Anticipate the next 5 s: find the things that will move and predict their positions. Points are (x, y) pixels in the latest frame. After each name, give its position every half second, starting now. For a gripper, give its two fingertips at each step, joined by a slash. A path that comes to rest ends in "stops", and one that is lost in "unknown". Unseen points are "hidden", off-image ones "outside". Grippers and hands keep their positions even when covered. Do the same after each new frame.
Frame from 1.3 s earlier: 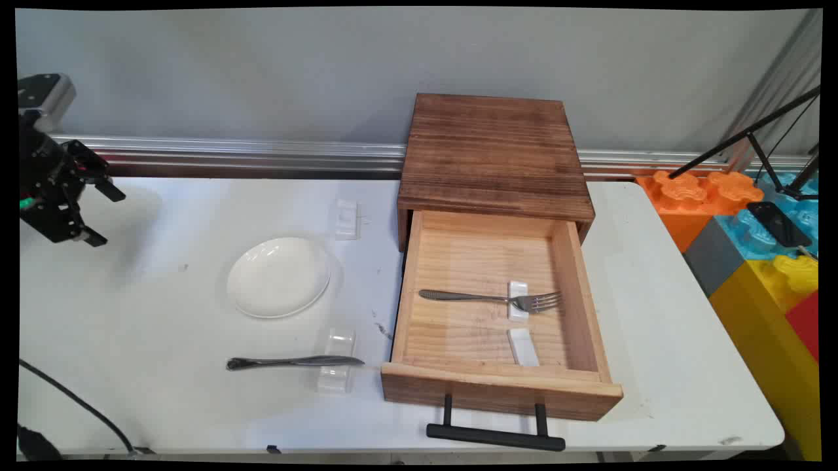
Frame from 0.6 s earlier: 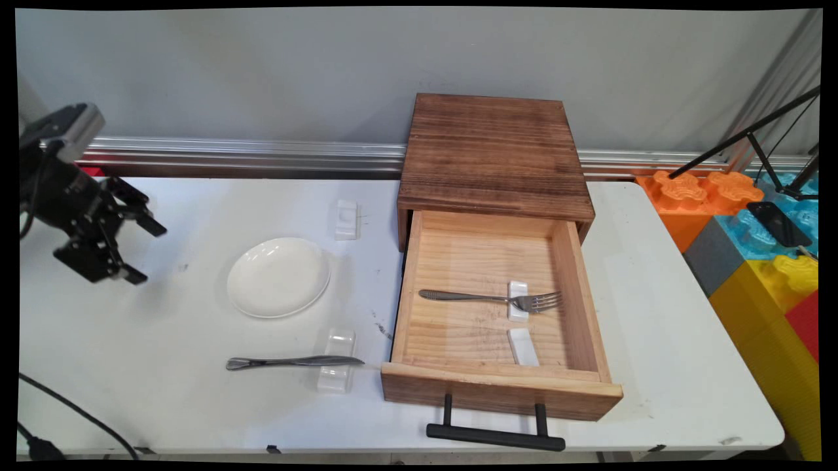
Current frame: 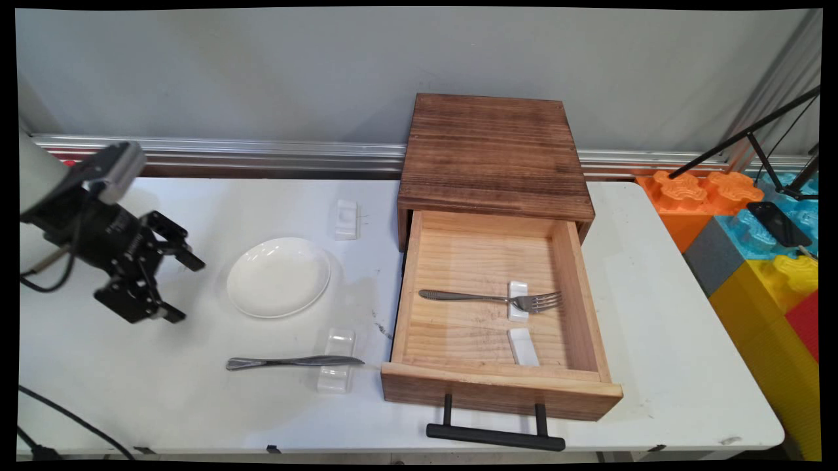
silver table knife: (295, 361) (295, 361) (295, 361) (295, 361) (295, 361) (295, 361) (295, 361) (295, 359) (290, 349) (283, 326) (277, 296)
black robot gripper: (183, 318)/(203, 267) (219, 341)/(236, 288) (255, 365)/(270, 310) (273, 376)/(285, 321) (284, 382)/(296, 327) (290, 379)/(300, 332) (296, 377)/(304, 336) (300, 363)/(303, 351) (294, 352)/(297, 345) (288, 330)/(290, 322) (282, 301)/(285, 292)

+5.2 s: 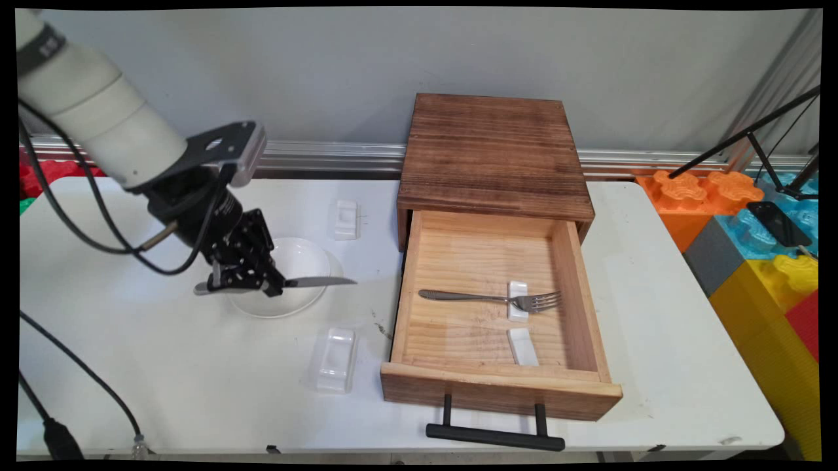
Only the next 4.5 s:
silver table knife: (275, 284) (307, 276) (360, 276) (420, 285) (481, 293) (501, 310) (505, 327) (501, 338) (497, 344) (495, 348)
black robot gripper: (280, 289)/(283, 280) (311, 283)/(315, 273) (361, 284)/(365, 273) (421, 292)/(424, 282) (481, 301)/(482, 290) (501, 317)/(502, 308) (505, 334)/(504, 324) (501, 345)/(499, 336) (500, 355)/(497, 331) (500, 361)/(496, 327)

